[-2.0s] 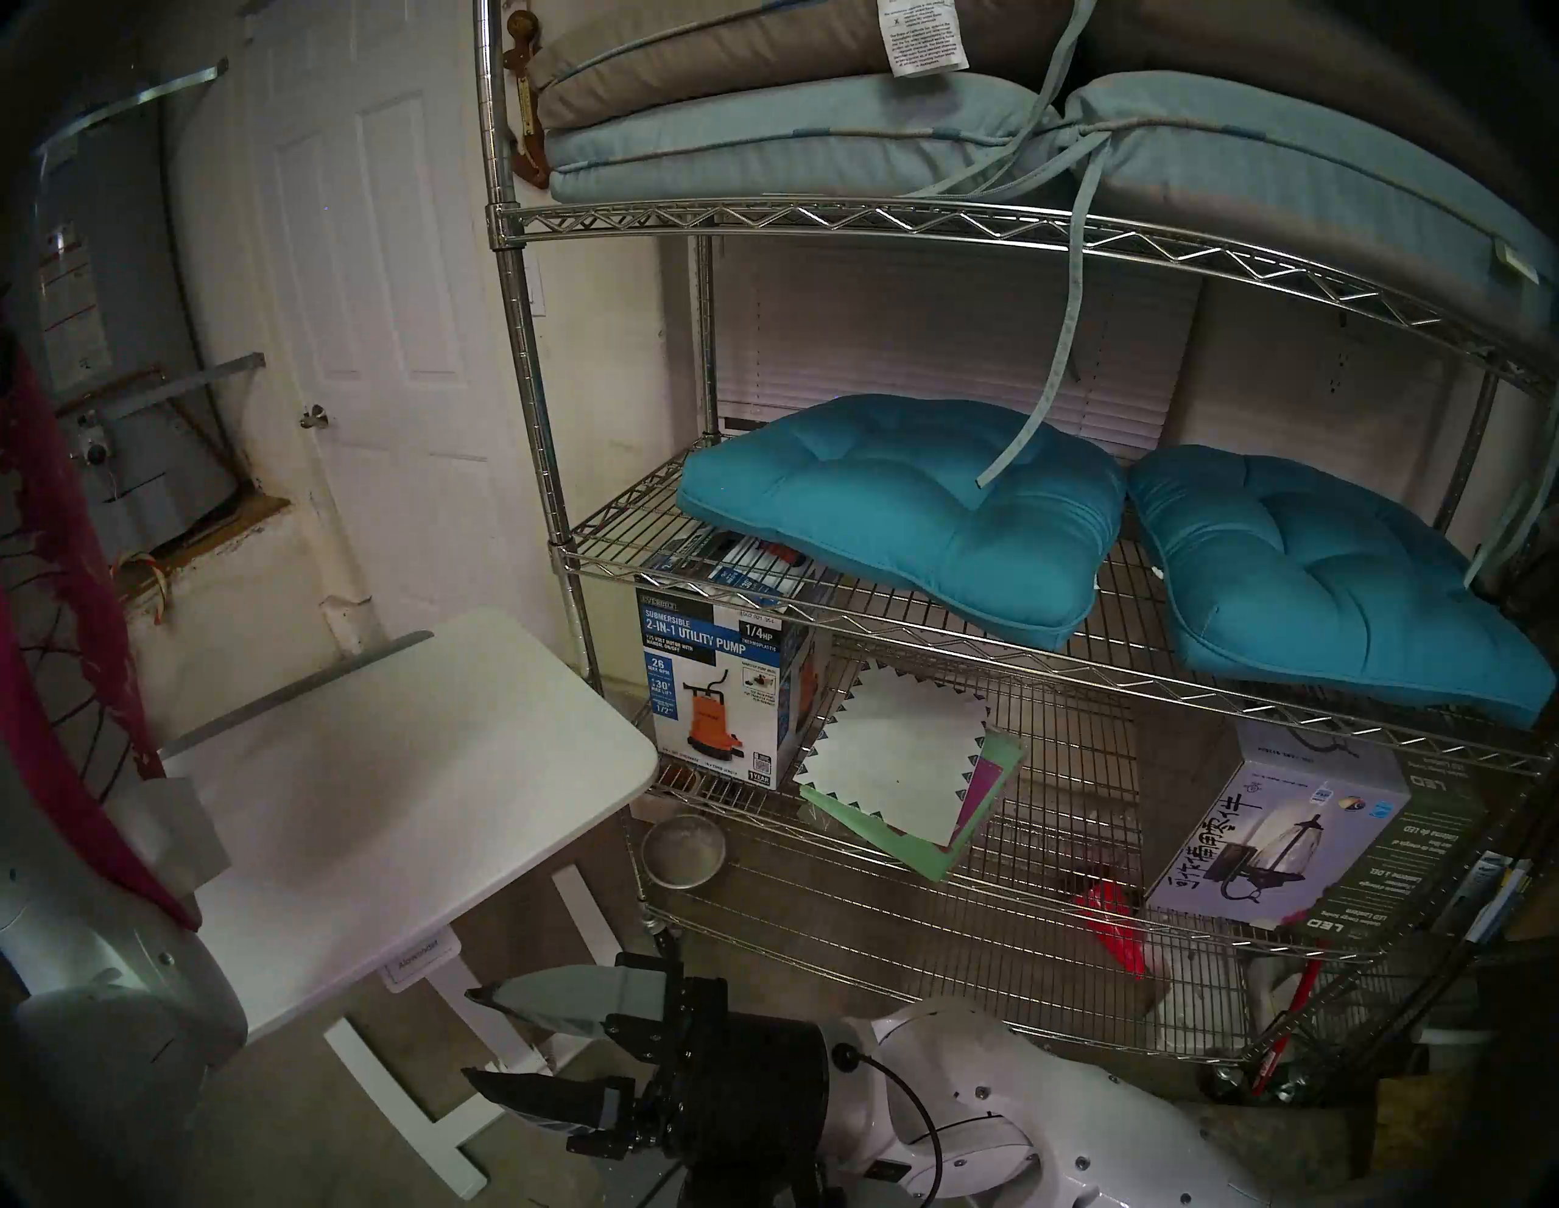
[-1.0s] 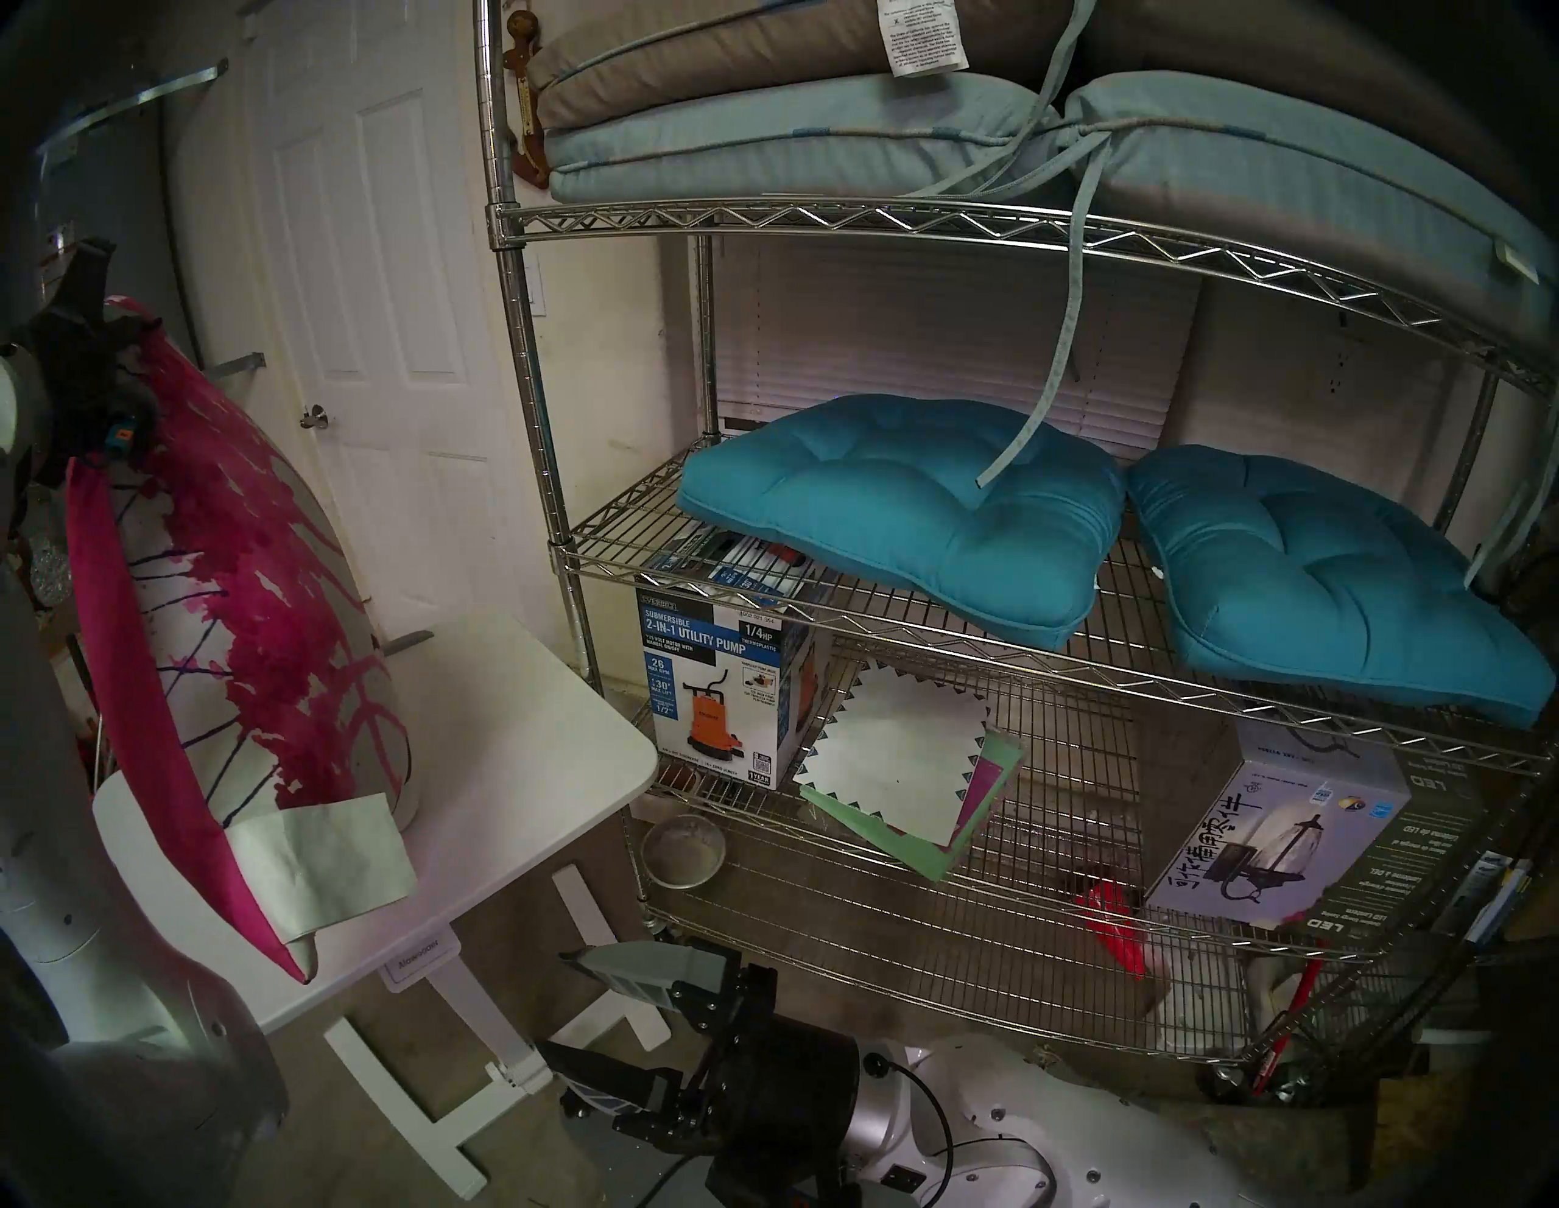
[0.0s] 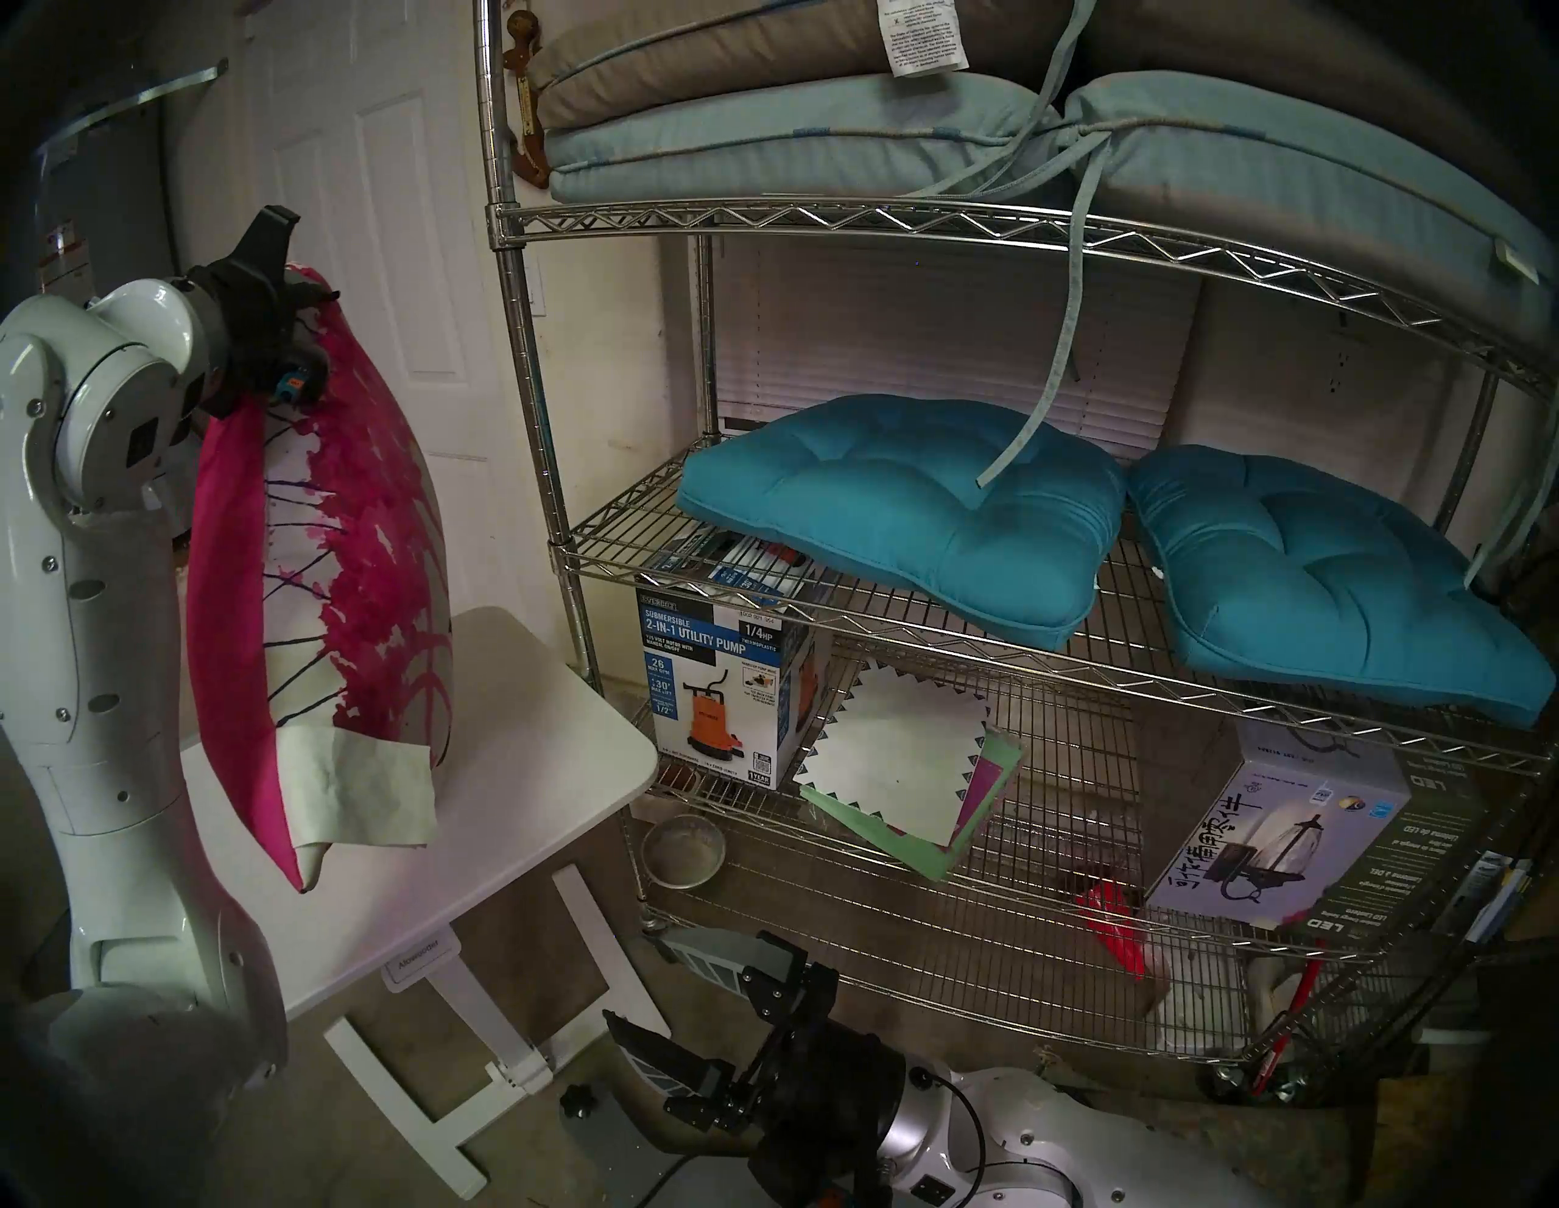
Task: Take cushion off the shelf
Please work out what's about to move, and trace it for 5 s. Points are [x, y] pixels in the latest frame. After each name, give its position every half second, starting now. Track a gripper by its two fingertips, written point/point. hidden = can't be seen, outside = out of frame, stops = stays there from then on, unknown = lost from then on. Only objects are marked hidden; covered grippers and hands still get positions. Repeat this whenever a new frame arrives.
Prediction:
pink flamingo cushion: [321, 575] [379, 537] [437, 500] [433, 539] [413, 587] [394, 630] [396, 658] [397, 686] [381, 708] [354, 742] [335, 772]
robot's left gripper: [303, 283]/[299, 293] [410, 251]/[407, 260] [391, 197]/[388, 206] [334, 249]/[332, 259] [268, 318]/[268, 329] [228, 392]/[229, 402] [202, 445]/[203, 455] [188, 501]/[189, 510] [134, 589]/[135, 598] [105, 652]/[106, 660] [110, 750]/[111, 758]
robot's right gripper: [656, 930]/[618, 1012] [678, 925]/[636, 1005] [690, 932]/[649, 1009] [691, 949]/[652, 1025] [700, 954]/[659, 1029] [708, 958]/[667, 1033] [725, 953]/[683, 1025] [735, 958]/[694, 1028] [751, 959]/[709, 1026] [754, 967]/[714, 1032] [743, 973]/[706, 1037]

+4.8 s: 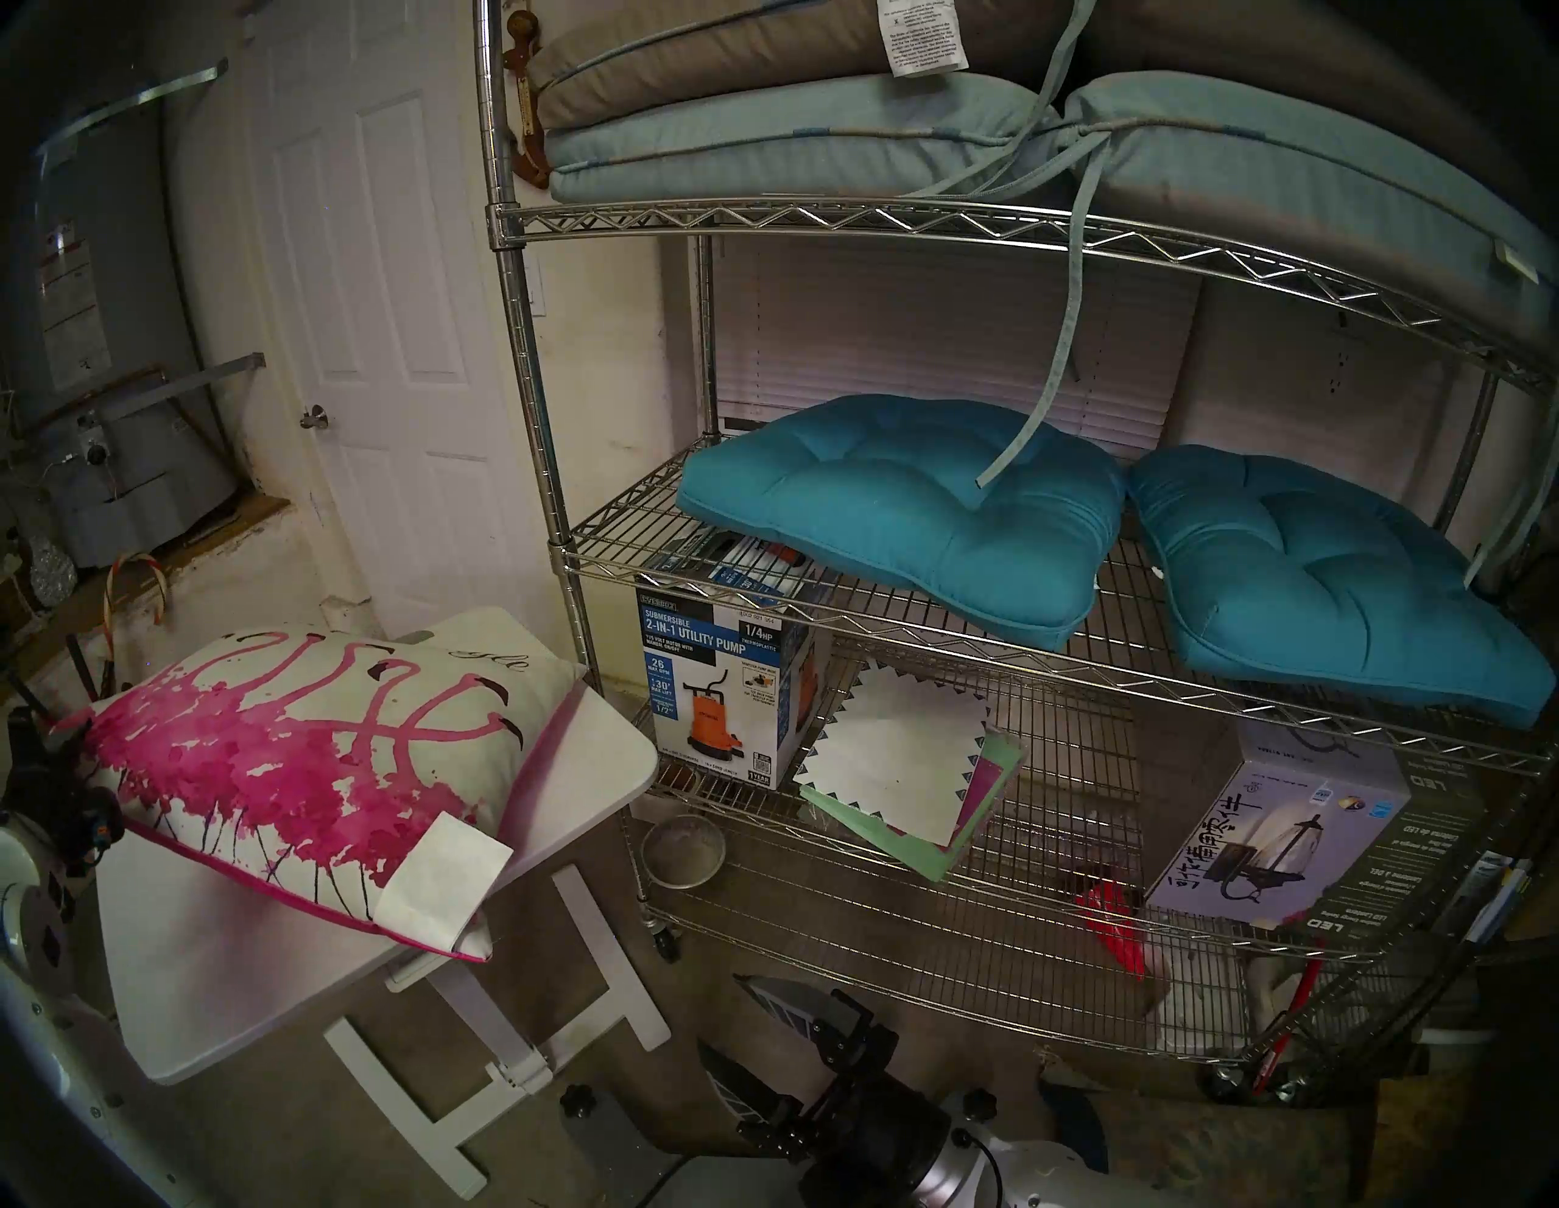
pink flamingo cushion: [336, 767] [334, 779] [340, 785] [361, 778] [383, 772] [385, 772] [307, 809] [299, 809] [303, 808] [310, 806] [322, 796]
robot's left gripper: [103, 716]/[105, 724] [121, 785]/[124, 792] [134, 833]/[137, 840] [137, 780]/[161, 848] [164, 774]/[191, 846] [177, 810]/[179, 818] outside outside outside outside outside/[156, 907]
robot's right gripper: [746, 972]/[708, 1038] [747, 961]/[710, 1024] [757, 937]/[719, 998] [751, 935]/[712, 996] [757, 937]/[716, 997] [770, 932]/[728, 990] [771, 923]/[729, 981] [762, 921]/[720, 978] [759, 915]/[718, 973] stops

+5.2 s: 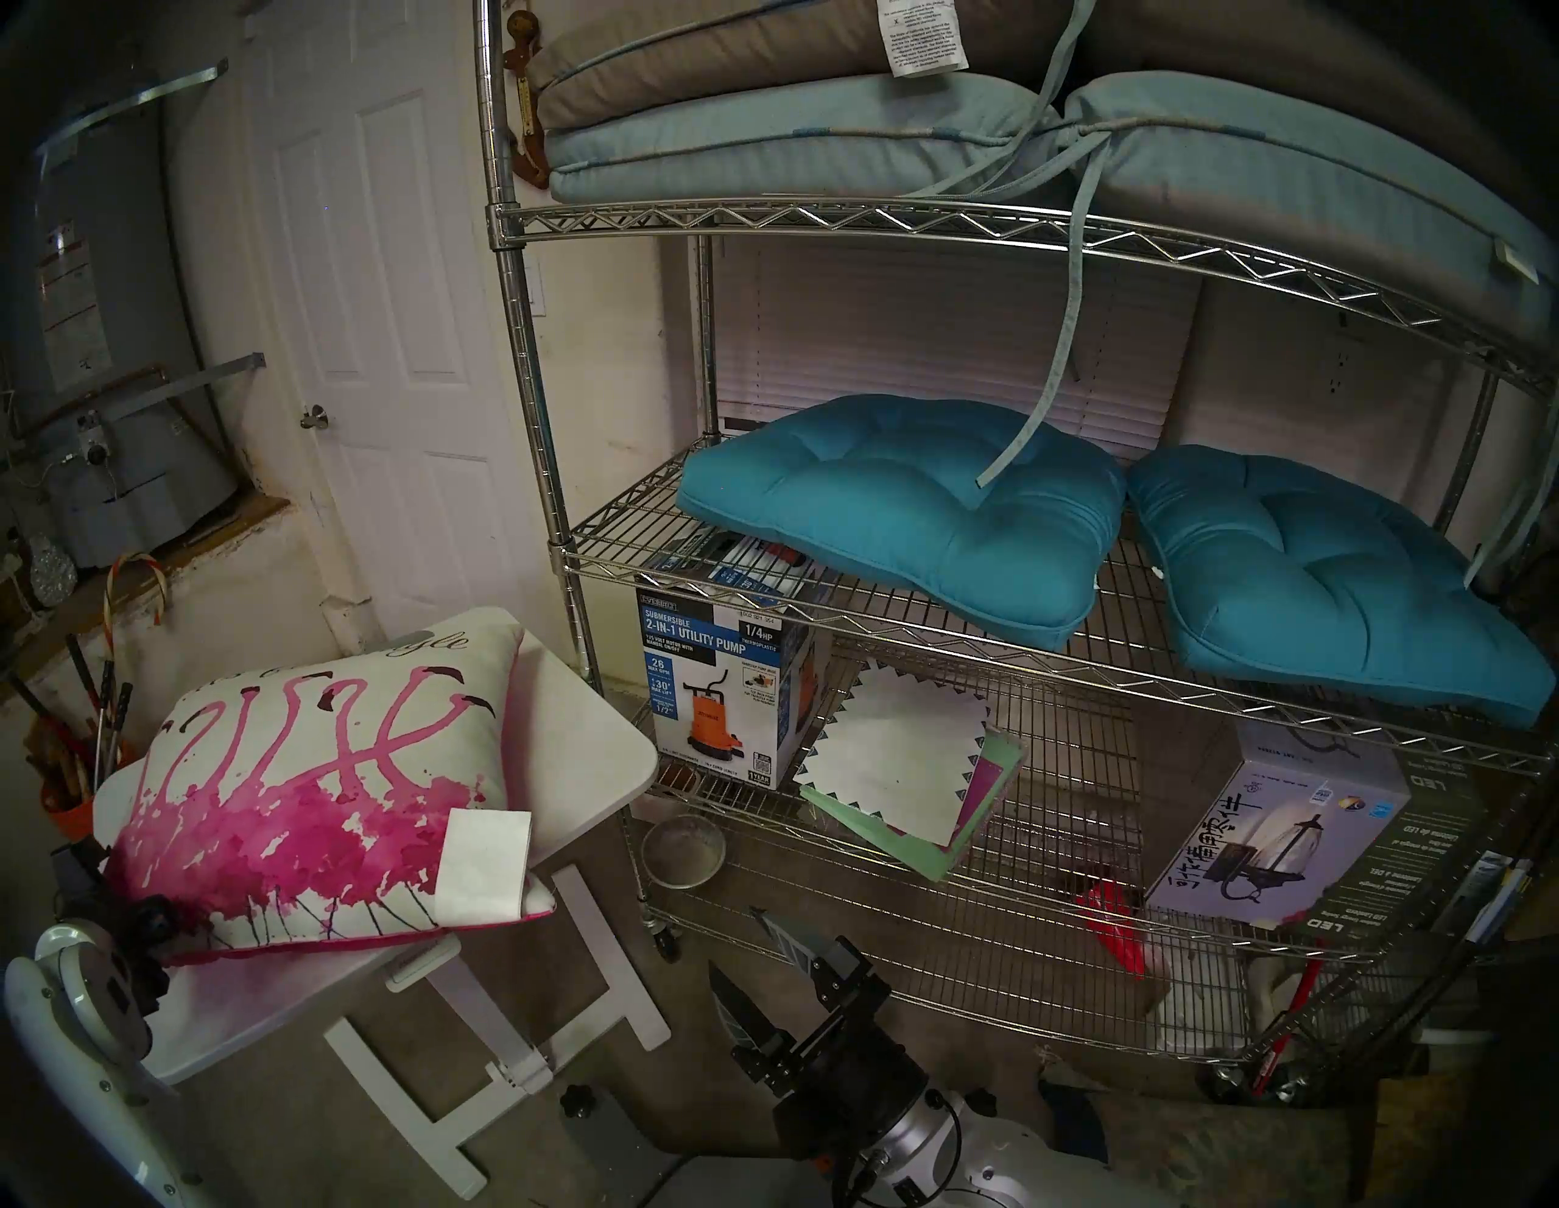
pink flamingo cushion: [326, 791] [348, 777] [375, 755] [399, 736] [409, 726] [418, 717] [424, 711] [428, 709] [433, 717] stops
robot's left gripper: [133, 848]/[165, 923] [149, 864]/[189, 938] [185, 843]/[229, 919] [219, 824]/[271, 898] [246, 795]/[301, 866] [307, 760]/[355, 833] [311, 753]/[357, 827] [317, 750]/[362, 824] [377, 768]/[419, 846] [411, 789]/[450, 869] [379, 825]/[386, 841]
robot's right gripper: [759, 907]/[716, 962] [763, 906]/[719, 961] [771, 906]/[725, 961] [782, 905]/[735, 958] [788, 895]/[741, 948] [783, 891]/[736, 943] stops

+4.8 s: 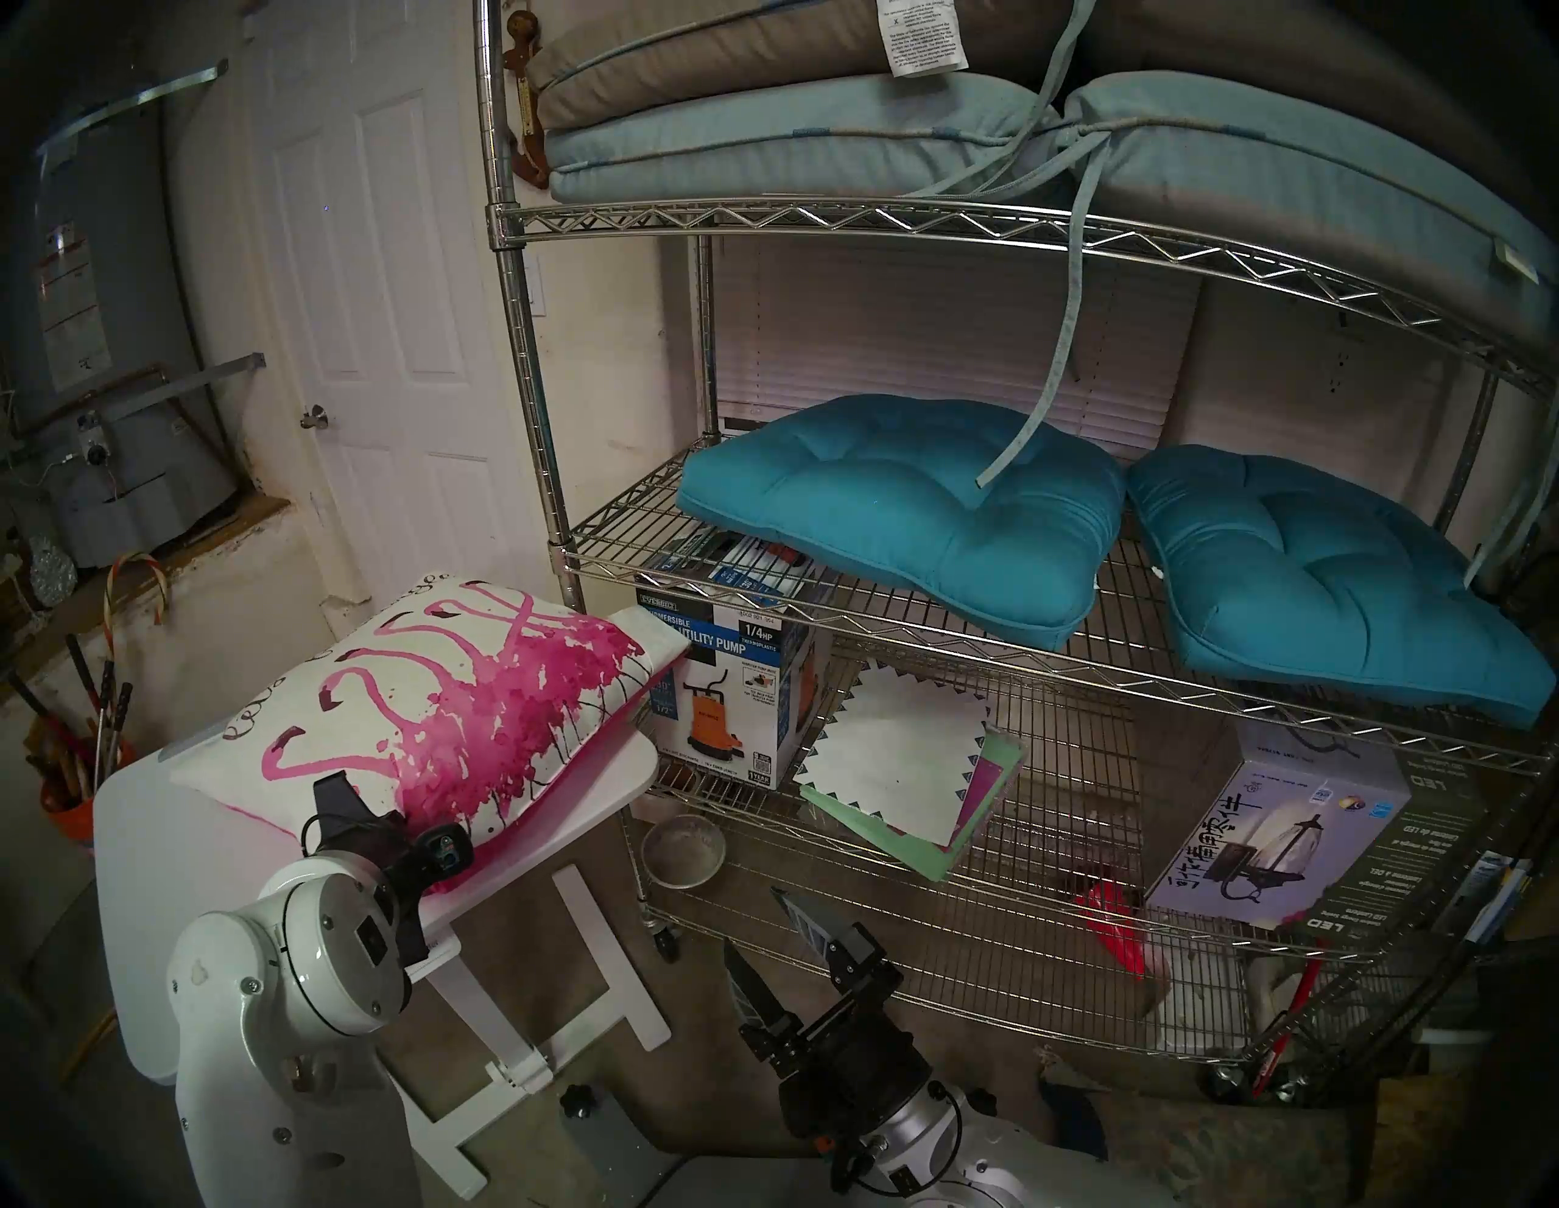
pink flamingo cushion: [429, 721] [429, 738] stops
robot's left gripper: [415, 822]/[421, 836] [301, 837]/[308, 853] [254, 842]/[262, 858] [249, 815]/[288, 898] [248, 811]/[287, 895] [256, 826]/[295, 910] [270, 849]/[305, 934] [268, 861]/[303, 945] [248, 850]/[300, 928] [259, 834]/[317, 909] [274, 829]/[338, 899]

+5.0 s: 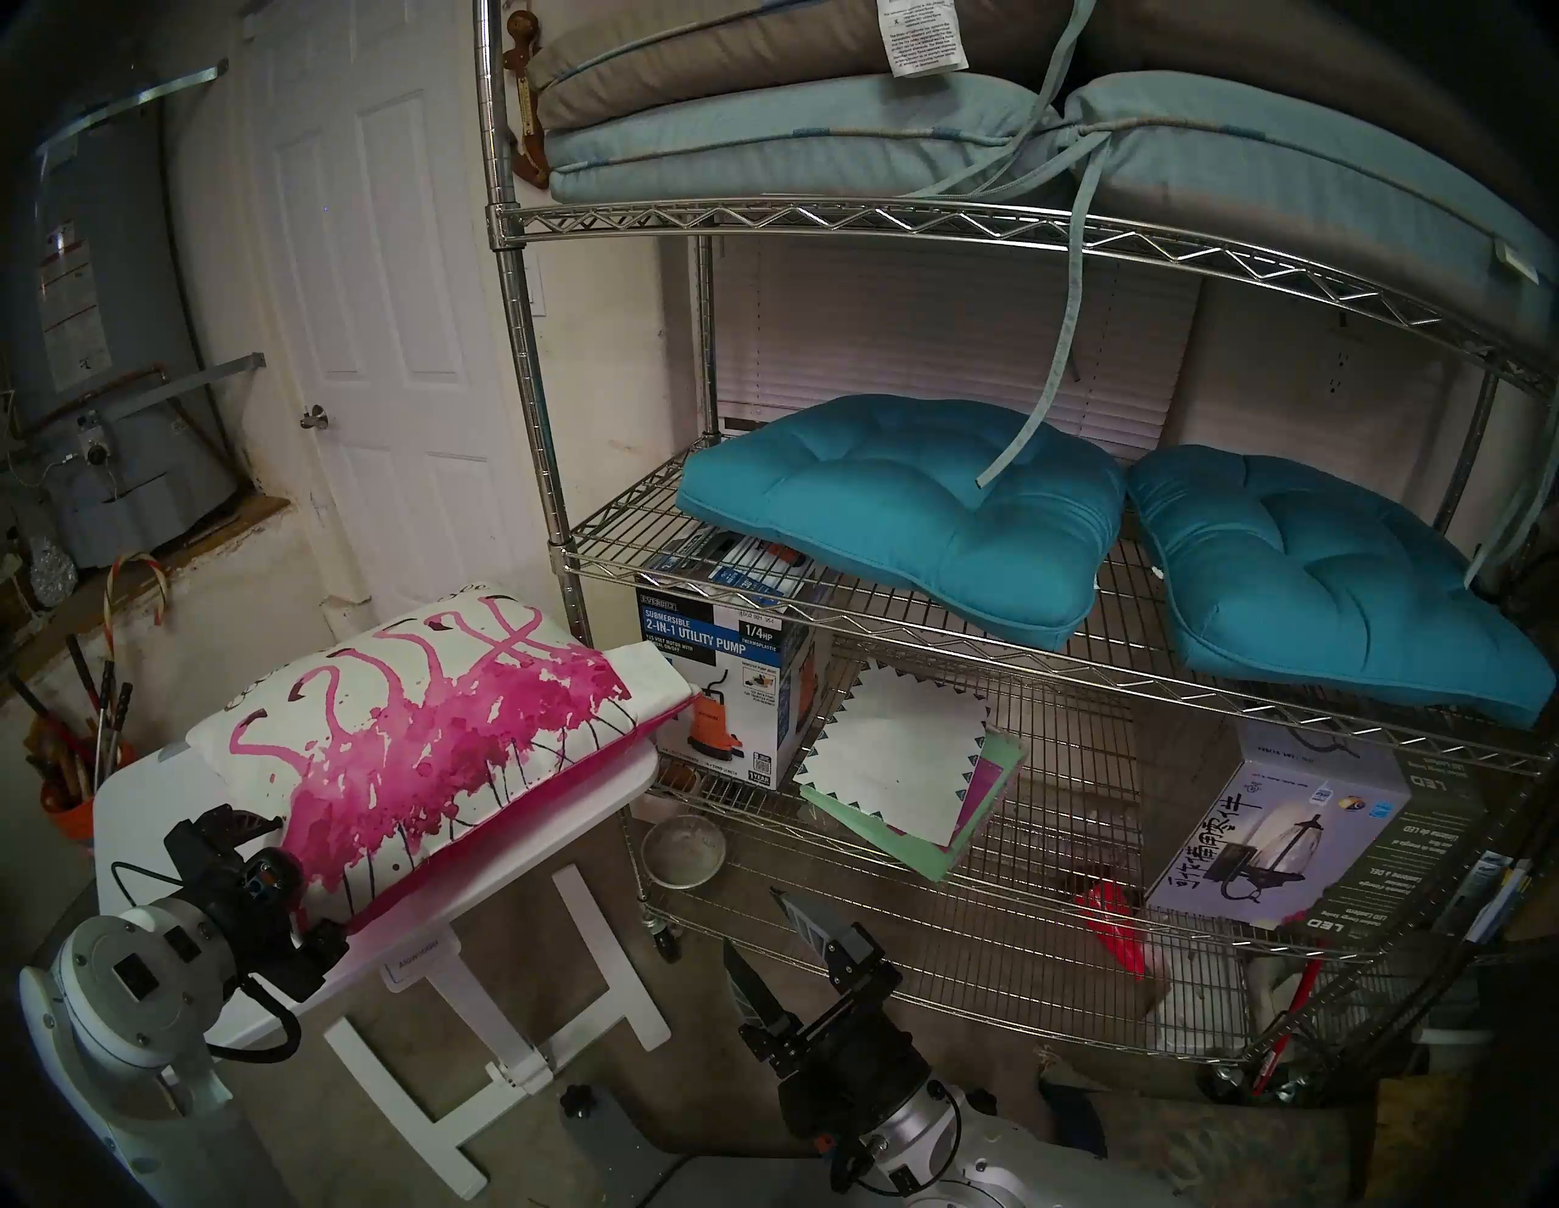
pink flamingo cushion: [426, 745] [431, 740] [434, 736] [452, 729] [465, 722] [468, 711] [458, 698] [409, 680] [369, 665] [361, 653] [353, 640]
robot's left gripper: [274, 829]/[338, 899] [311, 811]/[378, 880] [322, 783]/[387, 856] [402, 738]/[461, 818] [450, 707]/[506, 796] [435, 662]/[492, 756] [362, 614]/[425, 709] [188, 591]/[255, 680] [103, 558]/[139, 642] outside/[120, 570] outside/[118, 536]

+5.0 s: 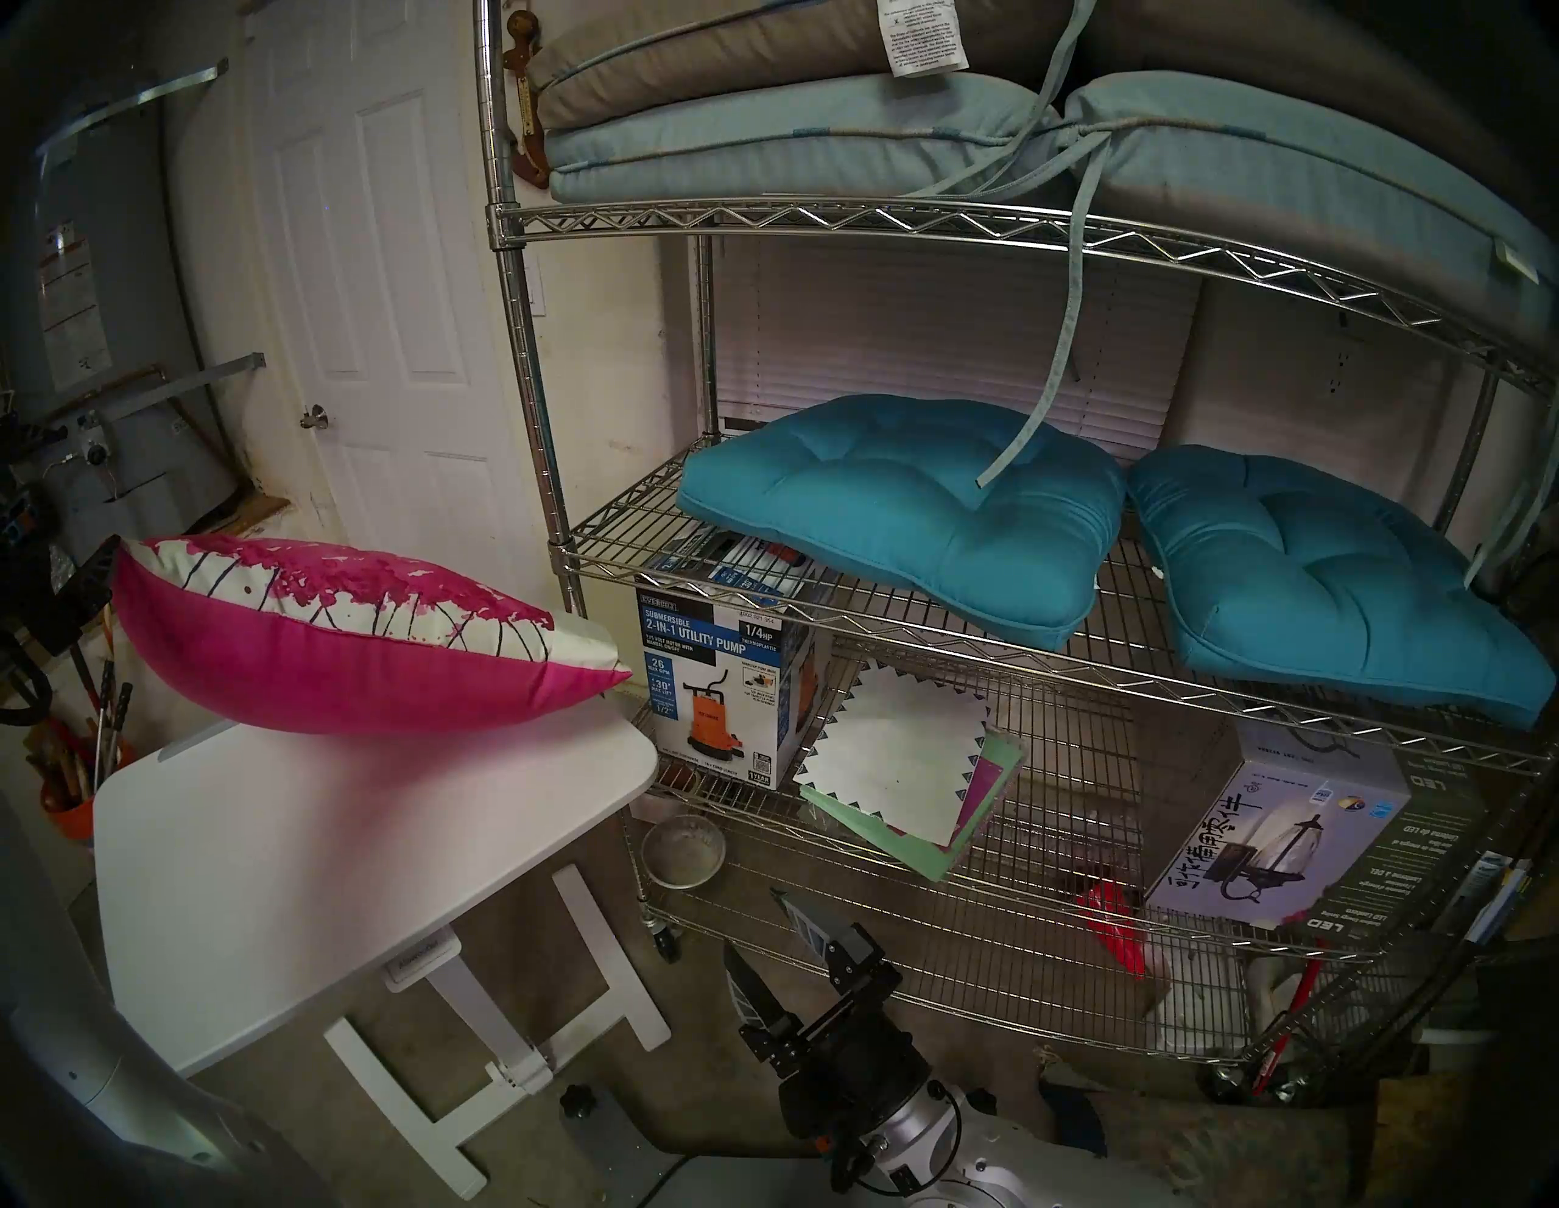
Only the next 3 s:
pink flamingo cushion: [353, 640] [351, 740] [351, 779] stops
robot's left gripper: outside/[118, 536] outside/[116, 523] [118, 475]/[144, 565] [167, 436]/[204, 538] [202, 426]/[242, 529] [221, 427]/[264, 527] [222, 431]/[267, 529]

